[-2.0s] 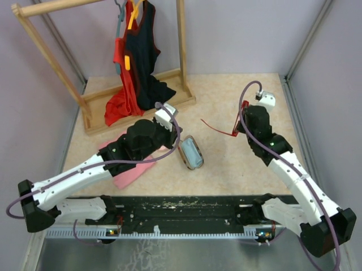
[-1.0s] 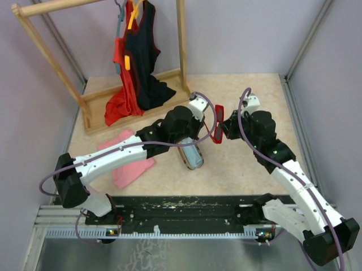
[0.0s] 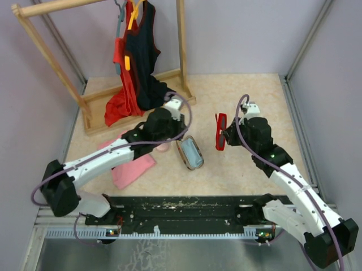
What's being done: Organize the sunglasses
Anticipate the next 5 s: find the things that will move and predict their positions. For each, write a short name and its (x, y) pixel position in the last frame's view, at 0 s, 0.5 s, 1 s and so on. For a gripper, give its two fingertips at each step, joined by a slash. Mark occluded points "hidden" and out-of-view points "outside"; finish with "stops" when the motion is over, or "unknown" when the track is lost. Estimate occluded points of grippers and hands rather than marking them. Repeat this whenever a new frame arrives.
red sunglasses: (221, 132) (218, 138) (215, 140) (212, 142) (209, 143) (205, 144) (201, 146) (199, 152) stops
robot's left gripper: (182, 126)/(187, 128) (172, 149)/(182, 149) (178, 152)/(186, 150) (182, 152)/(186, 151) (181, 150)/(187, 150) (185, 150)/(189, 150) stops
robot's right gripper: (223, 131)/(223, 131) (220, 137)/(220, 137) (219, 140)/(220, 140) (219, 141)/(219, 141) (210, 142)/(210, 142) (206, 143)/(206, 143) (203, 146)/(203, 146) (201, 153)/(201, 153) stops

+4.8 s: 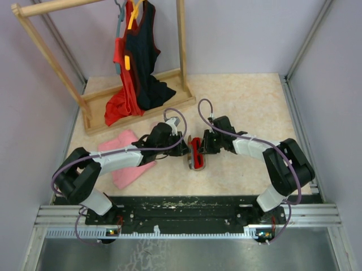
robot's left gripper: (187, 150)/(190, 150) (187, 150)/(190, 150) (188, 149)/(191, 150) (189, 149)/(192, 150) (191, 149)/(194, 149) (193, 148)/(196, 149) (192, 149)/(197, 149) (193, 149)/(198, 149) (197, 151)/(201, 151) (194, 149)/(199, 150) (159, 128)/(174, 130)
robot's right gripper: (198, 152)/(199, 152) (202, 149)/(205, 149) (206, 149)/(208, 149) (203, 149)/(206, 149) (208, 151)/(209, 151) (208, 154)/(208, 154) (206, 153)/(207, 153) (205, 153)/(206, 153) (205, 153)/(206, 153) (209, 150)/(213, 151) (199, 152)/(216, 150)

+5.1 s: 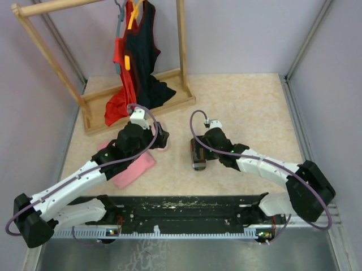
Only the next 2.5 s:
brown plaid glasses case: (198, 154) (199, 154) (194, 147) (192, 140) (189, 133) (188, 130)
robot's left gripper: (151, 132)/(168, 133) (142, 139)/(158, 140) (143, 141)/(159, 142) (142, 143)/(159, 144) (137, 141)/(156, 141) (127, 136)/(146, 136)
robot's right gripper: (194, 153)/(211, 151) (191, 156)/(208, 153) (188, 148)/(200, 146) (180, 131)/(196, 128) (184, 114)/(204, 111) (223, 136)/(243, 131)

